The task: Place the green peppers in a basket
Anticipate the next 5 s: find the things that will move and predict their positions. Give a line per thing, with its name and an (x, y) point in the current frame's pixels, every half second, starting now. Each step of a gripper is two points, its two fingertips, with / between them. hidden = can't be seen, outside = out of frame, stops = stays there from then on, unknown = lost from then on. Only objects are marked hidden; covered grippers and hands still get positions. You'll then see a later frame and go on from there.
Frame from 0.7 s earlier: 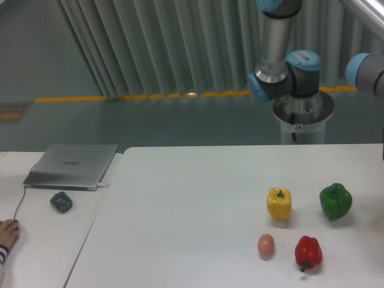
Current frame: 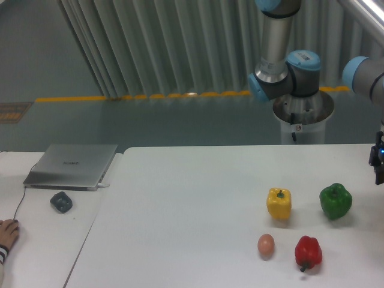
green bell pepper: (335, 202) (335, 202) (335, 202) (335, 202) (335, 202) (335, 202) (335, 202) (336, 202) (342, 202) (352, 199) hidden
gripper: outside/(382, 183) outside/(375, 186) outside/(364, 189) (363, 201)/(340, 178) (353, 202)/(333, 179) (349, 204)/(330, 180) (348, 205)/(330, 181) (345, 209)/(328, 187) (342, 203)/(336, 195) (364, 195)/(357, 187) outside

